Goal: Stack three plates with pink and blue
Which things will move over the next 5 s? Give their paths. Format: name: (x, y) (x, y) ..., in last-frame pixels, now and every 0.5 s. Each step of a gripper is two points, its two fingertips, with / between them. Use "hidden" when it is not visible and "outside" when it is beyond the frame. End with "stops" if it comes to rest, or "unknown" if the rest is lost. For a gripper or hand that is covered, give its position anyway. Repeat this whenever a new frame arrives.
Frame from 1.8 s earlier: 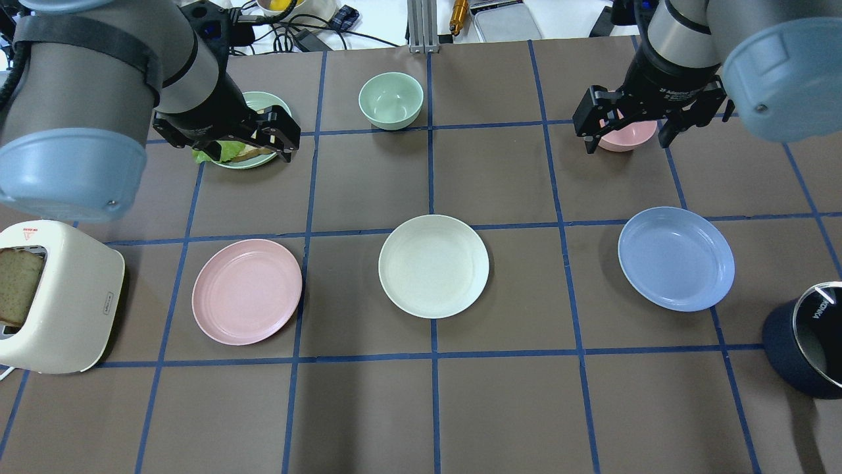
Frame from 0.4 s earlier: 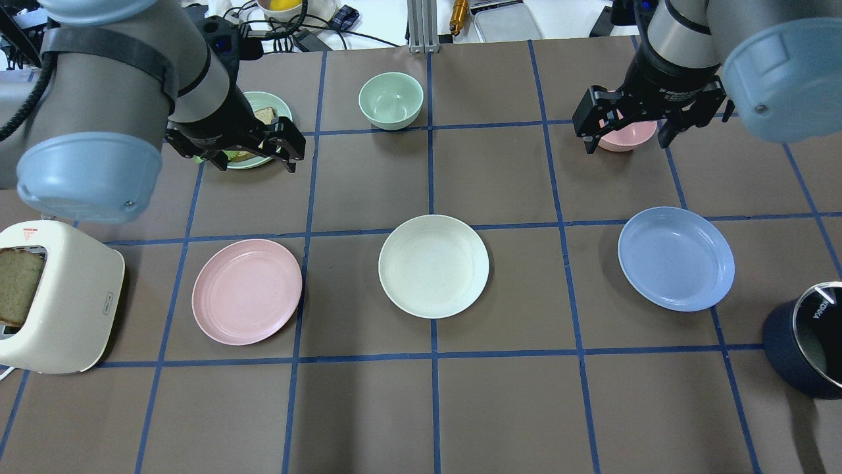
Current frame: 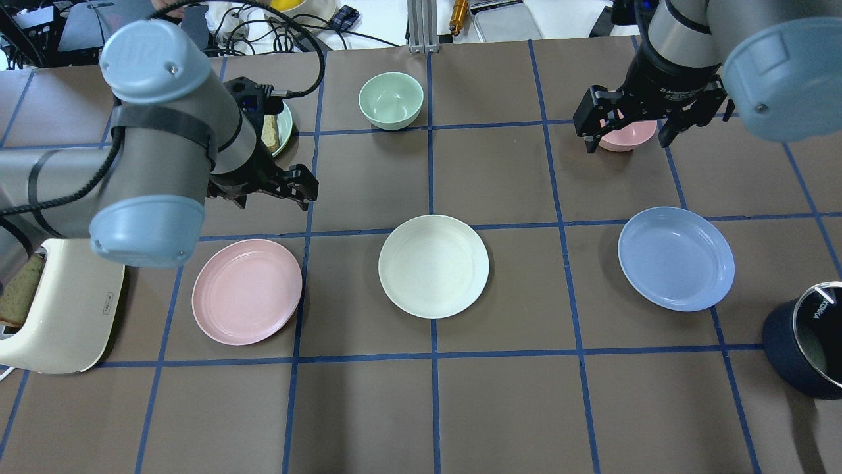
robot's left gripper: (247, 203)/(304, 205) (259, 238)/(308, 240) (267, 265)/(307, 264) (271, 274)/(309, 273) (275, 279)/(309, 278) (277, 281)/(309, 281) (282, 283)/(311, 283) (285, 286)/(312, 285) (290, 285)/(311, 284) (295, 286)/(308, 285) (300, 284)/(303, 284)
robot's right gripper: (591, 148)/(658, 143) (617, 154)/(683, 153) (654, 169)/(718, 165) (711, 204)/(768, 200) (732, 238)/(781, 232) (722, 247)/(766, 244) (711, 253)/(749, 251) (712, 255)/(736, 254) (719, 253)/(732, 253) (727, 254)/(729, 254) (740, 241)/(741, 241)

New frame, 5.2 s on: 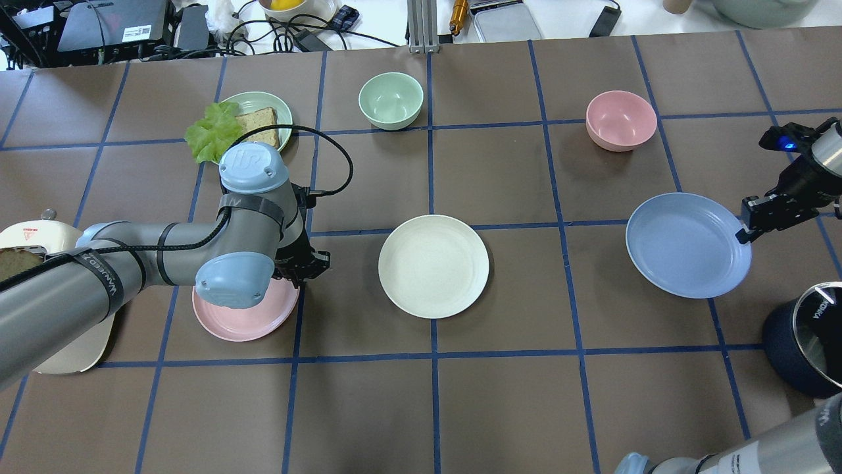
pink plate: (246, 288) (261, 267) (276, 245) (314, 240) (359, 240) (404, 240) (422, 244) (425, 250) (428, 257) stops
blue plate: (688, 245) (697, 234) (707, 223) (710, 220) stops
robot's left gripper: (297, 283)/(299, 283) (295, 276)/(297, 276) (322, 249)/(324, 250) (371, 242)/(373, 242) (426, 241)/(428, 242) (467, 244)/(470, 245) (482, 252)/(484, 252) (479, 262)/(481, 262) stops
robot's right gripper: (743, 238)/(745, 238) (751, 230)/(753, 230) (763, 218)/(765, 218) (768, 212)/(770, 212) stops

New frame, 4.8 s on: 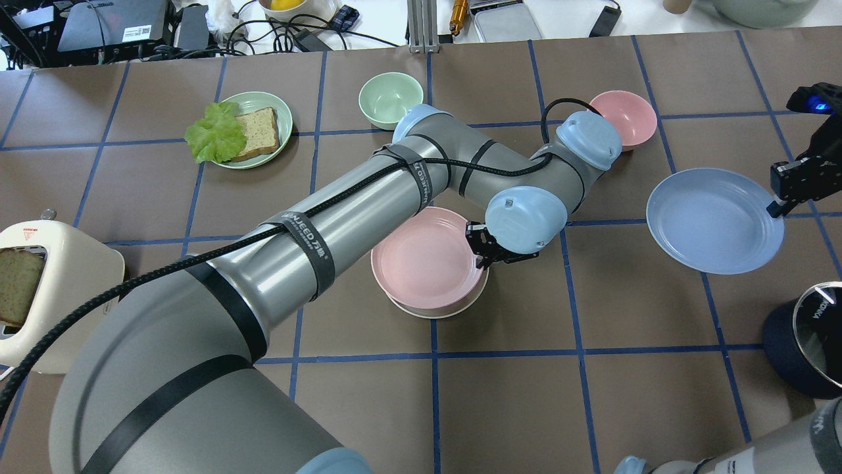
blue plate: (714, 221) (713, 222) (712, 222) (711, 222) (658, 228) (599, 233) (541, 239) (472, 242) (441, 247) (432, 254) (433, 263)
robot's left gripper: (478, 263)/(480, 264) (478, 264)/(480, 264) (473, 259)/(500, 265) (456, 229)/(506, 238) (405, 173)/(461, 180) (317, 125)/(379, 134) (242, 102)/(307, 109) (196, 111)/(263, 118) (184, 136)/(252, 143) (164, 138)/(231, 139) (161, 149)/(228, 151)
robot's right gripper: (773, 214)/(775, 214) (771, 215)/(773, 215) (773, 215)/(775, 215) (767, 216)/(769, 216) (740, 211)/(742, 211) (680, 216)/(682, 216) (604, 235)/(606, 235) (523, 240)/(525, 240) (491, 248)/(494, 248) (484, 254)/(486, 254) (480, 250)/(495, 252)

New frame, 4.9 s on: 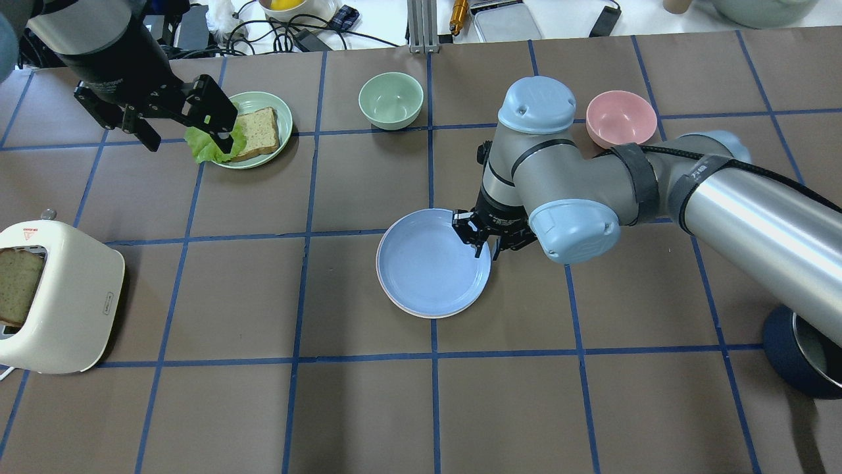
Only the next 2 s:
robot's left gripper: (160, 145)/(227, 147) (161, 158)/(228, 163) (167, 156)/(233, 163) stops
robot's right gripper: (480, 254)/(492, 255) (511, 201)/(545, 203) (576, 136)/(637, 134) (605, 134)/(673, 127) (599, 130)/(670, 131)

